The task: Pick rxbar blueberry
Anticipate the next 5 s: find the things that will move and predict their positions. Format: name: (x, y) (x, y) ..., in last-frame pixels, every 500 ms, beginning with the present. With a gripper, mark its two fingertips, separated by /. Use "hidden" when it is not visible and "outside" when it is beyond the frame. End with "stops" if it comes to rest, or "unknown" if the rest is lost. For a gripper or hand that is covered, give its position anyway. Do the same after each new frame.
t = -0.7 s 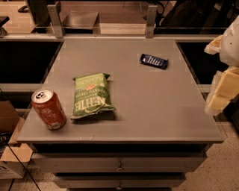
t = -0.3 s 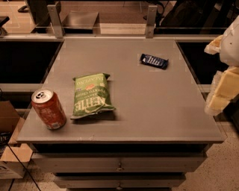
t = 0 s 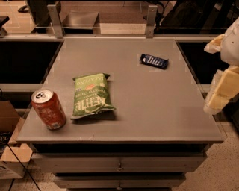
robot gripper: (210, 111)/(205, 50) (200, 99)/(204, 43) (187, 86)/(196, 38) (178, 76)/(189, 35) (171, 74)/(185, 37) (160, 69)/(177, 37) (150, 61)/(171, 35) (145, 62)/(166, 38) (143, 65)/(163, 44) (143, 68)/(159, 51) (145, 68)/(154, 57)

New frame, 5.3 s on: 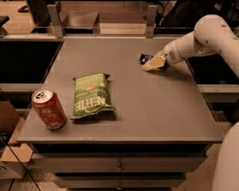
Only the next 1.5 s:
dark blue snack bar: (153, 62) (152, 63) (151, 58) (151, 53)
robot gripper: (145, 68)/(153, 57) (146, 67)/(152, 58) (146, 62)/(151, 53) (145, 57)/(150, 48)

